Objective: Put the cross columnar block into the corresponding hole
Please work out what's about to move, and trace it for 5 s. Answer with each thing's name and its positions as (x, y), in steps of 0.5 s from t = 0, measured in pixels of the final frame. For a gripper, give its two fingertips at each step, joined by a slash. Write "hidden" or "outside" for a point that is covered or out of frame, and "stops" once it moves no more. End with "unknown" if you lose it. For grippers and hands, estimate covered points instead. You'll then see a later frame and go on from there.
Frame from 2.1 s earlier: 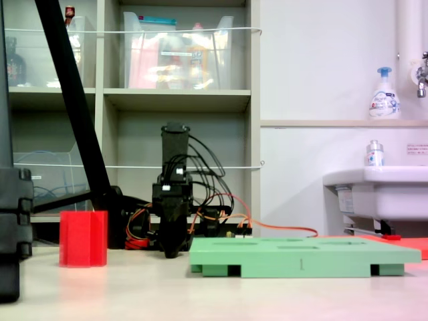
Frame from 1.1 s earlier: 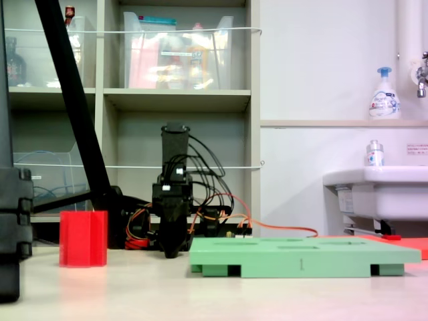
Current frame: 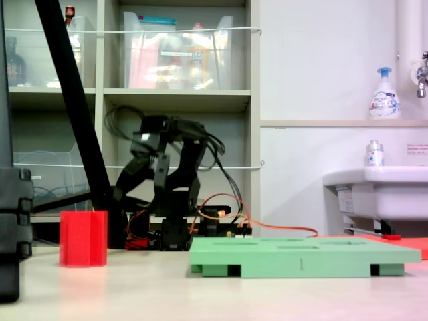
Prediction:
red cross-shaped block: (83, 239) (83, 239) (83, 239) (83, 239) (83, 239) (84, 237) (90, 233) (114, 203) (185, 184) (286, 194) (306, 198)
black robot gripper: (116, 203)/(151, 212) (116, 182)/(152, 193) (89, 174)/(142, 198) (57, 183)/(124, 220) (40, 203)/(115, 241) (44, 216)/(112, 242) (65, 218)/(119, 233) (95, 189)/(144, 202) (163, 176)/(211, 179) (259, 194)/(308, 180) (281, 194)/(328, 180)

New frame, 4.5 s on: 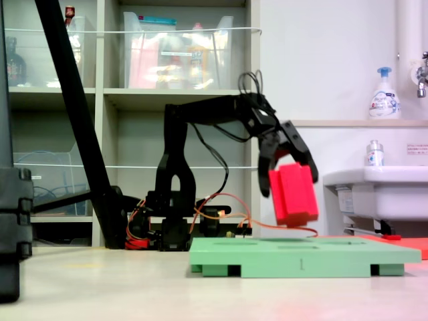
red cross-shaped block: (293, 195) (307, 198) (322, 202) (333, 211) (338, 203) (337, 204) (335, 208) (335, 212) (340, 208) (345, 204) (342, 200)
black robot gripper: (265, 195)/(314, 181) (282, 194)/(329, 180) (298, 192)/(344, 180) (309, 198)/(354, 184) (315, 191)/(360, 176) (312, 192)/(358, 177) (307, 197)/(355, 181) (310, 200)/(357, 186) (317, 194)/(363, 181) (324, 188)/(368, 176) (323, 184)/(367, 172)

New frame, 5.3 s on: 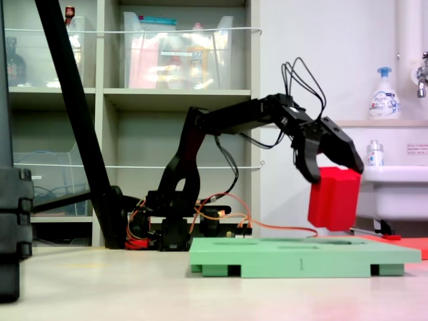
red cross-shaped block: (334, 199) (315, 194) (324, 211) (334, 213) (344, 215) (350, 213) (342, 215) (341, 220) (342, 237) stops
black robot gripper: (316, 183)/(360, 172) (295, 177)/(342, 169) (304, 194)/(352, 186) (311, 201)/(360, 190) (319, 208)/(369, 195) (322, 211)/(372, 196) (316, 212)/(365, 199) (315, 216)/(364, 205) (309, 221)/(365, 216) (268, 182)/(338, 196) (210, 160)/(248, 168)

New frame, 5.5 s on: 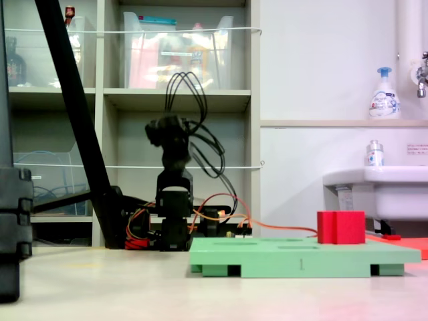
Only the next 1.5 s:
black robot gripper: (151, 138)/(158, 141) (160, 237)/(165, 237) (161, 256)/(167, 256) (161, 256)/(167, 256)

